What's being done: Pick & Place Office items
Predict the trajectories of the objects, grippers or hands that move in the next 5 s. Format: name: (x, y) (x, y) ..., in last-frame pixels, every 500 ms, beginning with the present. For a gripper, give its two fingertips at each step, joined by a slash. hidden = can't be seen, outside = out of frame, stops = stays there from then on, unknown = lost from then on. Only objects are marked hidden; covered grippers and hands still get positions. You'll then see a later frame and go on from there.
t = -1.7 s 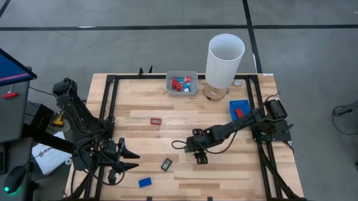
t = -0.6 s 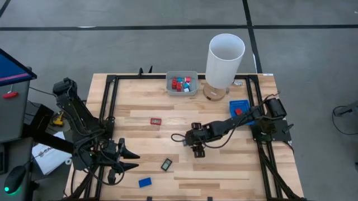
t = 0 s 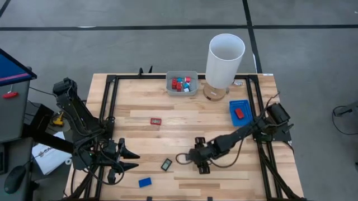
robot's right gripper: (195, 163)/(194, 154) (192, 161)/(191, 152) (192, 162)/(192, 153) (192, 163)/(192, 154) (194, 160)/(194, 154) (205, 129)/(208, 124) (234, 116)/(239, 113) (242, 115)/(247, 114) (240, 112)/(247, 110) (198, 132)/(200, 127) (176, 171)/(175, 165)

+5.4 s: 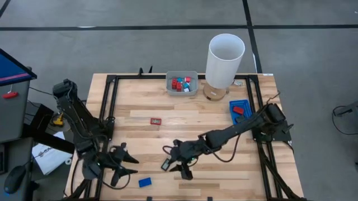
blue rectangular device: (145, 182) (145, 182) (145, 182) (145, 182) (145, 181) (146, 178) (149, 164) (156, 155) (158, 150) stops
robot's left gripper: (139, 163)/(138, 171) (141, 175)/(140, 183) (142, 178)/(141, 187) (144, 178)/(143, 188) (145, 176)/(145, 186) (145, 173)/(145, 180) (150, 166)/(148, 172) (156, 153)/(154, 158) (159, 151)/(156, 155) stops
robot's right gripper: (170, 171)/(169, 165) (174, 165)/(173, 155) (176, 165)/(176, 155) (177, 166)/(177, 156) (178, 168)/(178, 158) (176, 167)/(175, 157) (173, 163)/(170, 151) (169, 155)/(166, 142) (163, 158)/(160, 146) (160, 156)/(158, 146) (159, 153)/(159, 150)

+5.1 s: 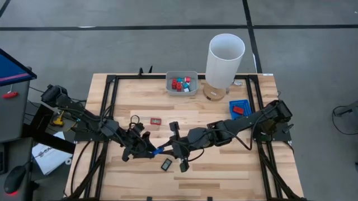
blue rectangular device: (158, 151) (162, 140) hidden hidden hidden hidden hidden hidden hidden hidden (238, 116)
robot's left gripper: (158, 154)/(154, 158) (145, 173)/(139, 179) (138, 169)/(136, 176) (136, 166)/(134, 173) (137, 164)/(136, 171) (139, 162)/(138, 169) (139, 162)/(138, 169) (139, 162)/(138, 169) (139, 162)/(138, 169) (140, 157)/(140, 164) (154, 127)/(155, 136)
robot's right gripper: (159, 152)/(159, 149) (165, 138)/(164, 136) (196, 118)/(196, 117) (225, 104)/(227, 103) (245, 106)/(247, 105) (248, 107)/(250, 107) (244, 107)/(247, 108) (242, 106)/(245, 107) (241, 107)/(246, 107) (219, 115)/(224, 114) (206, 127)/(209, 125)

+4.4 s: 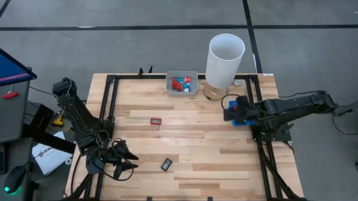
red rectangular device: (156, 121) (156, 121) (156, 121) (156, 121) (156, 121) (156, 121) (165, 132) (172, 138) (172, 143) (171, 147) (171, 147)
robot's left gripper: (139, 160)/(138, 167) (153, 132)/(154, 142) (153, 121)/(153, 131) (159, 116)/(158, 126) (157, 117)/(156, 127) (157, 119)/(157, 124) (167, 131)/(166, 134) (176, 137)/(173, 140) (177, 139)/(174, 142) (175, 146)/(172, 149) (175, 146)/(172, 149)
robot's right gripper: (225, 111)/(231, 110) (208, 125)/(211, 123) (203, 124)/(206, 123) (202, 123)/(205, 121) (202, 123)/(205, 121) (202, 123)/(204, 121) (200, 141)/(199, 134) (198, 142)/(197, 133) (177, 147)/(176, 138) (174, 150)/(173, 141) (175, 151)/(173, 142)

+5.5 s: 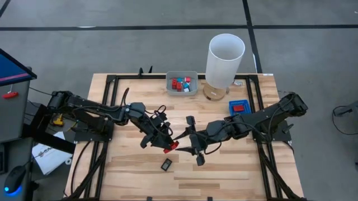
red rectangular device: (171, 147) (171, 148) (169, 146) (179, 152) (191, 151) hidden hidden hidden hidden hidden (237, 116)
robot's left gripper: (175, 146)/(172, 149) (175, 146)/(172, 149) (172, 144)/(167, 149) (148, 131)/(139, 137) (136, 137)/(130, 144) (148, 150)/(144, 156) (151, 150)/(147, 156) (151, 149)/(147, 155) (151, 148)/(147, 154) (145, 157)/(143, 164) (148, 171)/(147, 181)
robot's right gripper: (175, 149)/(173, 140) (175, 148)/(174, 144) (174, 147)/(173, 144) (182, 154)/(181, 151) (204, 139)/(205, 137) (226, 119)/(228, 118) (239, 114)/(242, 114) (240, 109)/(242, 109) (238, 107)/(245, 107) (212, 121)/(219, 120) (209, 131)/(214, 130)

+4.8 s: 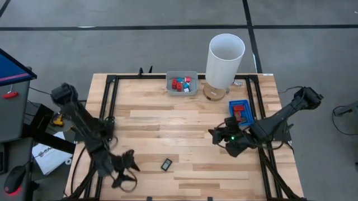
black rectangular device: (166, 165) (166, 165) (166, 165) (166, 161) (166, 156) (166, 155) (166, 155) (166, 155) (169, 157) (173, 157) (175, 153)
robot's left gripper: (140, 170)/(137, 180) (162, 164)/(164, 173) (164, 167)/(166, 174) (168, 172)/(170, 179) (162, 158)/(165, 165) (160, 153)/(160, 161) (162, 147)/(160, 157) (164, 149)/(162, 159) (165, 152)/(164, 157) (173, 156)/(171, 161) (174, 152)/(171, 154)
robot's right gripper: (209, 129)/(214, 128) (209, 132)/(215, 130) (211, 135)/(216, 132) (211, 135)/(216, 132) (211, 135)/(216, 132) (210, 135)/(215, 133) (209, 135)/(214, 133) (209, 135)/(214, 133) (209, 135)/(213, 133) (201, 148)/(202, 139) (196, 155)/(196, 144)

